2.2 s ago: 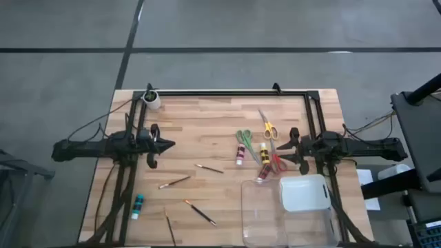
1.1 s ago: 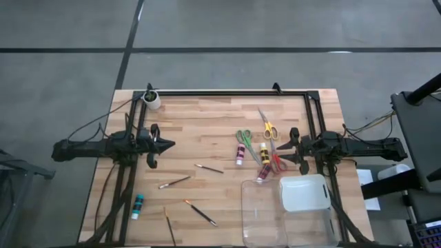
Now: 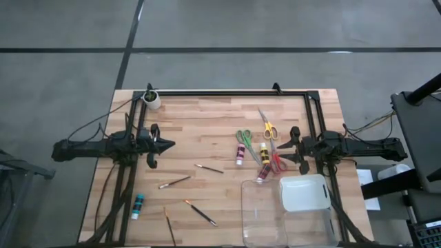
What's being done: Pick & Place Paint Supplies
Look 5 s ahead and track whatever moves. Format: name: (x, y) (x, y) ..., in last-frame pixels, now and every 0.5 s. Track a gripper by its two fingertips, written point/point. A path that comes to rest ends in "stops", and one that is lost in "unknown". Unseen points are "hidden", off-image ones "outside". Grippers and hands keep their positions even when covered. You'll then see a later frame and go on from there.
robot's right gripper: (278, 156)/(276, 149) (278, 156)/(276, 149) (278, 156)/(276, 149) (278, 156)/(276, 149) (278, 156)/(276, 149) (278, 156)/(276, 149) (278, 156)/(276, 149) (278, 154)/(276, 148) (282, 152)/(280, 146) (281, 146)/(280, 140) (288, 130)/(288, 124)

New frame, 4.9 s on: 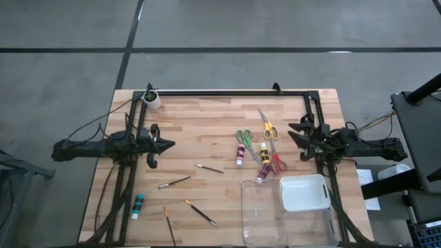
robot's right gripper: (287, 131)/(288, 125) (288, 131)/(288, 124) (273, 128)/(274, 122) (268, 128)/(273, 123) (266, 133)/(271, 130) (262, 147)/(268, 144) (261, 147)/(268, 144) (258, 147)/(268, 143) (258, 151)/(268, 147) (256, 153)/(266, 149) (259, 152)/(264, 150)

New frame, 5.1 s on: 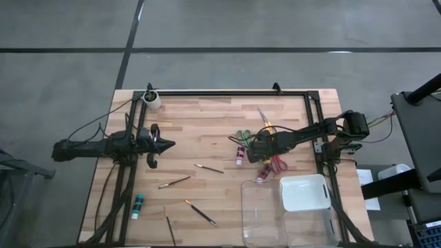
robot's right gripper: (259, 152)/(264, 150) (259, 150)/(265, 148) (267, 145)/(273, 143) (268, 146)/(274, 143) (268, 146)/(274, 144) (269, 146)/(275, 143) (269, 151)/(275, 147) stops

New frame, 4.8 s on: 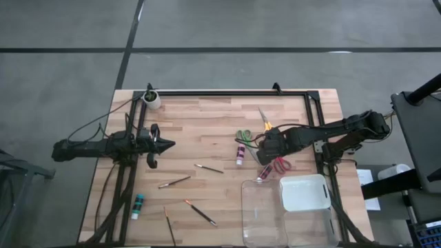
robot's right gripper: (270, 152)/(275, 150) (271, 152)/(276, 150) (282, 147)/(287, 145) (294, 164)/(299, 162) (309, 180)/(314, 178) (318, 180)/(323, 178) (314, 182)/(319, 181) (312, 183)/(318, 182) (312, 184)/(321, 181) (315, 179)/(324, 177) (298, 169)/(306, 164)

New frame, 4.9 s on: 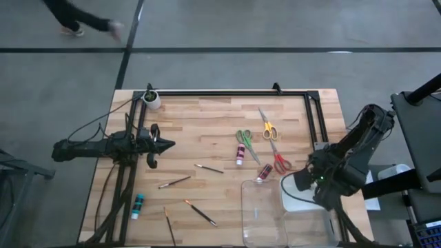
dark red paint bottle: (264, 173) (264, 173) (264, 173) hidden hidden (264, 174) (263, 174) (260, 167) (259, 161) (259, 156) (259, 155)
robot's right gripper: (300, 172)/(309, 169) (275, 163)/(277, 153) (266, 165)/(262, 157) (268, 174)/(262, 167) (267, 175)/(262, 168) (267, 174)/(262, 167) (269, 175)/(264, 168) (266, 169)/(264, 161) (263, 159)/(265, 152) (255, 152)/(257, 145) (248, 158)/(249, 150)

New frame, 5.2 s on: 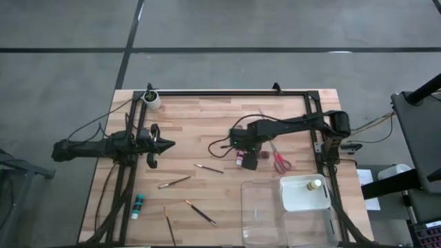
dark red paint bottle: (259, 155) (259, 156) (259, 155) (259, 155) (259, 155) (259, 155) (258, 154) (256, 148) (254, 142) (252, 142) (251, 147)
robot's right gripper: (247, 158)/(249, 150) (247, 157)/(248, 149) (247, 157)/(249, 149) (249, 158)/(251, 150) (249, 159)/(251, 151) (250, 156)/(251, 152) (249, 153)/(250, 149) (240, 138)/(242, 133) (244, 135)/(246, 131) (247, 143)/(248, 139) (244, 148)/(246, 145)

